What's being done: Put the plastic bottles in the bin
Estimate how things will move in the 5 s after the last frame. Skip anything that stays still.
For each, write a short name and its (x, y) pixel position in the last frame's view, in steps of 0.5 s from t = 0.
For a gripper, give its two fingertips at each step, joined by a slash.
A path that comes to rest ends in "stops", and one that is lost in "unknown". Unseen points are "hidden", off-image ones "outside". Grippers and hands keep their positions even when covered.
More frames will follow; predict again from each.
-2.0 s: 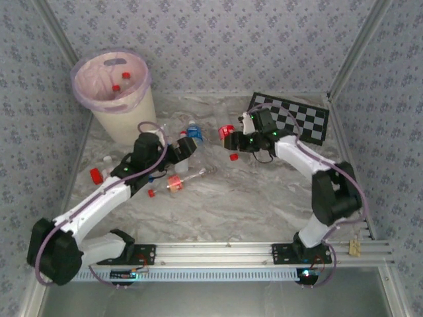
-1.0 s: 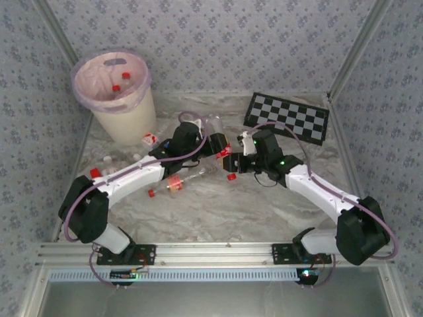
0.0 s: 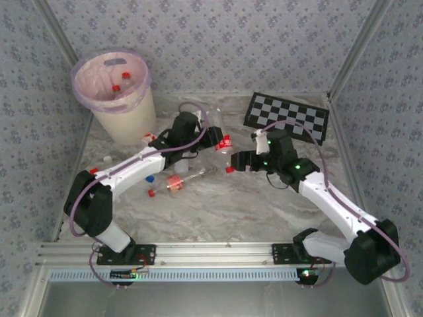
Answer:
clear cola bottle with red label: (221, 137) (167, 102) (113, 67) hidden hidden hidden hidden (134, 80) stops
water bottle with blue label: hidden hidden (197, 142) (197, 142) (197, 142) (198, 142) (198, 142) (198, 142) (197, 142) (201, 141) (210, 141)
robot's left gripper: (213, 137)/(221, 134) (154, 78)/(161, 74) (87, 52)/(94, 47) (105, 67)/(111, 64) (123, 91)/(131, 88) (131, 96)/(148, 92) (116, 81)/(138, 78) (104, 81)/(130, 78) (137, 145)/(158, 141) (154, 151)/(169, 142) (183, 132)/(197, 122)
robot's right gripper: (231, 159)/(247, 157) (242, 161)/(258, 160) (243, 163)/(260, 163) (245, 167)/(262, 166) (244, 169)/(261, 167) (243, 170)/(260, 168) (239, 169)/(256, 167) (215, 169)/(231, 167) (196, 159)/(212, 157) (198, 155)/(208, 155) (217, 158)/(226, 156)

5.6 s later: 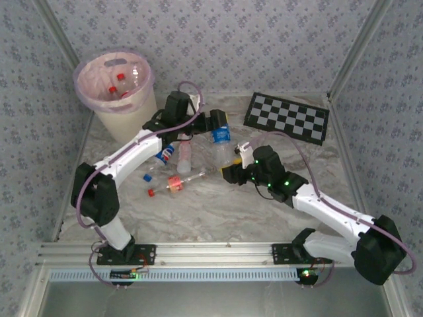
clear cola bottle with red label: (134, 79) (134, 79) (134, 79) hidden (134, 79) (135, 79) hidden hidden hidden (143, 86) hidden
water bottle with blue label: (221, 140) (219, 141) (216, 143) (163, 78) (122, 44) (127, 71) (129, 84) (130, 88) (131, 91) (132, 95) hidden
white bottle with red cap: (184, 153) (184, 153) (184, 153) (184, 153) (184, 153) (185, 153) (186, 153) (189, 153) (192, 154) stops
clear bottle with red and white label: hidden hidden hidden (154, 139) (154, 139) (154, 139) (155, 140) (158, 141) (162, 141) stops
cream bin with pink liner: (120, 98) (120, 98) (120, 98) (120, 98) (120, 98) (120, 98) (122, 98) (124, 100) (127, 101) stops
robot's left gripper: (212, 125)/(226, 119) (213, 125)/(224, 121) (211, 123)/(219, 120) (143, 52)/(152, 48) (95, 14)/(107, 10) (113, 53)/(123, 50) (121, 68)/(131, 66) (133, 74)/(141, 73) (124, 85)/(136, 82) (110, 78)/(131, 75) (134, 90)/(154, 93)
robot's right gripper: (222, 168)/(231, 164) (221, 170)/(229, 165) (217, 172)/(235, 161) (228, 168)/(248, 158) (234, 170)/(254, 161) (241, 170)/(263, 163) (242, 170)/(263, 163) (241, 171)/(262, 164) (240, 171)/(260, 164) (236, 172)/(257, 166) (235, 170)/(255, 165)

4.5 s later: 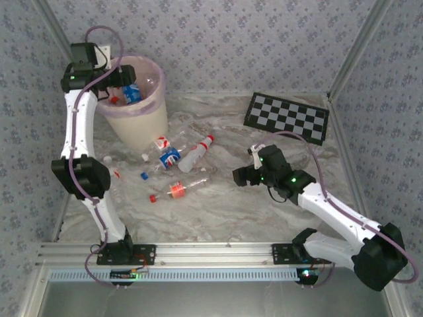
water bottle with blue label: (132, 95) hidden (132, 95) (132, 95) (132, 95) (132, 95) (132, 95) (132, 95) (128, 99) (123, 103) (123, 104)
clear bottle with orange label: (184, 188) (184, 188) (185, 188) (185, 188) (185, 188) (185, 158) (162, 110) (125, 61) (125, 70) (135, 93) (137, 99)
robot's left gripper: (110, 77)/(131, 74) (135, 91)/(155, 94) (171, 162)/(189, 175) (180, 177)/(197, 192) (182, 183)/(192, 192) (189, 165)/(198, 173) (143, 80)/(155, 78) (104, 45)/(113, 38) (127, 73)/(136, 70) (114, 62)/(135, 58) (128, 86)/(137, 84)
robot's right gripper: (236, 172)/(257, 166) (235, 170)/(255, 165) (248, 159)/(267, 158) (248, 162)/(268, 160) (248, 164)/(267, 162) (248, 164)/(267, 163) (248, 163)/(268, 162) (249, 163)/(269, 162) (251, 166)/(271, 164) stops

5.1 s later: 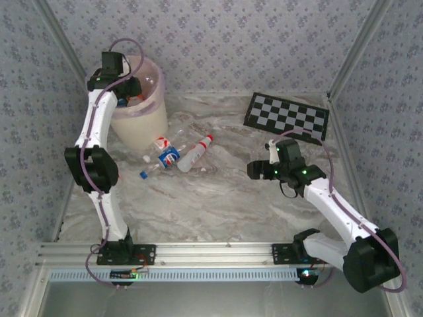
white bottle with red cap: (194, 154) (194, 154) (194, 154) (194, 154) (194, 154) (194, 154) (197, 153) (195, 126) (164, 87) (127, 76) (133, 83)
robot's left gripper: (129, 90)/(137, 89) (128, 91)/(135, 89) (118, 66)/(139, 67) (172, 82)/(198, 95) (187, 146)/(207, 155) (188, 145)/(207, 152) (191, 150)/(203, 154) (194, 141)/(205, 145) (151, 78)/(157, 77) (116, 78)/(122, 73) (116, 87)/(133, 80)

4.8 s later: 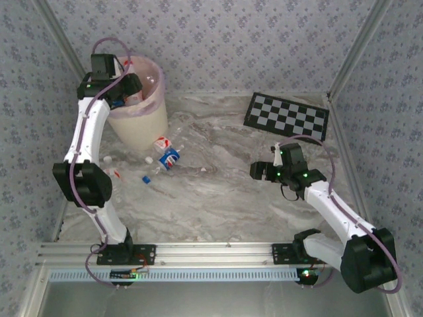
white bottle with red cap: (132, 84) (133, 81) (134, 81) (136, 85) (139, 89) (138, 88) (130, 83) (139, 71) (139, 73) (144, 80) (151, 90)
robot's left gripper: (123, 90)/(136, 84) (113, 66)/(125, 62) (136, 82)/(143, 81) (135, 87)/(142, 86) (132, 97)/(138, 97) (136, 98)/(141, 98) (123, 77)/(137, 76) (124, 81)/(141, 80) (115, 74)/(128, 70) (117, 52)/(123, 48) (136, 78)/(143, 77)
robot's right gripper: (253, 169)/(273, 171) (251, 170)/(270, 172) (250, 169)/(270, 171) (251, 169)/(270, 171) (250, 169)/(269, 171) (248, 170)/(267, 172) (247, 171)/(266, 173) (244, 170)/(263, 172) stops

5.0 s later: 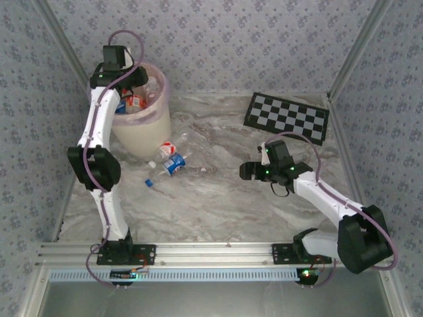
Pepsi bottle with blue cap: (173, 165) (175, 168) (175, 168) (174, 167) (182, 155) (189, 144) (170, 114) (122, 67) (119, 69) (123, 86) (122, 92)
robot's left gripper: (137, 78)/(143, 76) (117, 57)/(134, 54) (134, 124)/(156, 130) (158, 158)/(179, 167) (171, 165)/(187, 173) (179, 161)/(189, 167) (171, 107)/(179, 106) (114, 69)/(120, 64) (118, 71)/(125, 68) (117, 88)/(132, 82) (109, 77)/(120, 75)

